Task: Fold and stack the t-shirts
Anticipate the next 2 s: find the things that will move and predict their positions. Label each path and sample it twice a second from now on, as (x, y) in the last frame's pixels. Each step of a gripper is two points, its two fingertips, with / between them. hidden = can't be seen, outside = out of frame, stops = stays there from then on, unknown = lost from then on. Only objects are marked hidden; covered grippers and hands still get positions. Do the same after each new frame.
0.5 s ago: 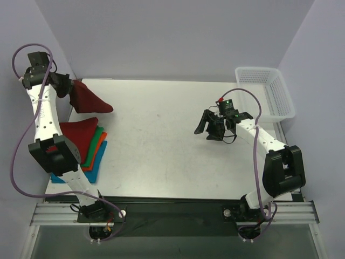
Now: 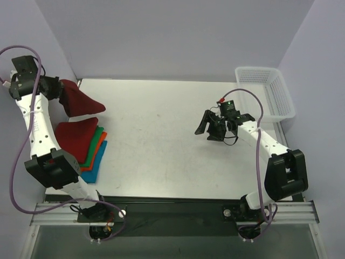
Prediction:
dark red folded t-shirt: (79, 100) (77, 124) (74, 137) stops
left gripper: (64, 84)/(64, 87) (59, 117)/(59, 123) (73, 131)/(69, 144) (120, 126)/(115, 142) (149, 134)/(159, 154)
right gripper: (196, 134)/(208, 139) (192, 138)/(205, 143) (192, 142)/(205, 147) (199, 144)/(212, 149) (212, 149)/(224, 157)

